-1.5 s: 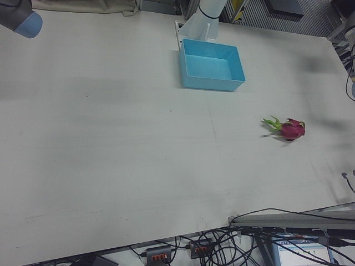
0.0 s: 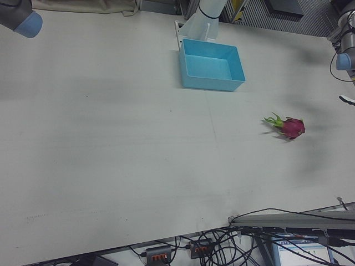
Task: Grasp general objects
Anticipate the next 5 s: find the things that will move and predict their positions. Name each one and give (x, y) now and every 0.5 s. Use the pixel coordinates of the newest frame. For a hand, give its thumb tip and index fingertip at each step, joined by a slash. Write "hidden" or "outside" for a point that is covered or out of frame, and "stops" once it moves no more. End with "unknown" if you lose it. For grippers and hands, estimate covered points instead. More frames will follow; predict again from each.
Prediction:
pink dragon fruit: (290, 127) (290, 127) (290, 127) (290, 127) (290, 127) (290, 127) (289, 127) (287, 127) (285, 127) (282, 123) (279, 116)
robot hand: (339, 97)/(354, 132) (321, 103)/(334, 137) (302, 110)/(313, 142) (300, 111)/(307, 142) (299, 112)/(302, 141) (298, 114)/(300, 141) (296, 115)/(297, 141) (292, 114)/(293, 140) (288, 113)/(288, 139) (283, 110)/(283, 135) (279, 105)/(278, 129)

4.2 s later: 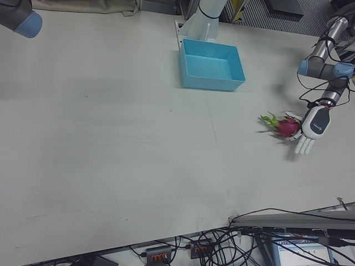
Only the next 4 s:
pink dragon fruit: (285, 126) (281, 119) (273, 109) (242, 76) (223, 61) (217, 64) (211, 67) stops
robot hand: (286, 113)/(286, 139) (281, 108)/(281, 132) (274, 99)/(272, 123) (249, 68)/(238, 92) (236, 51)/(219, 76) (235, 48)/(213, 74) (235, 44)/(208, 71) (258, 53)/(238, 90) (295, 70)/(290, 122)

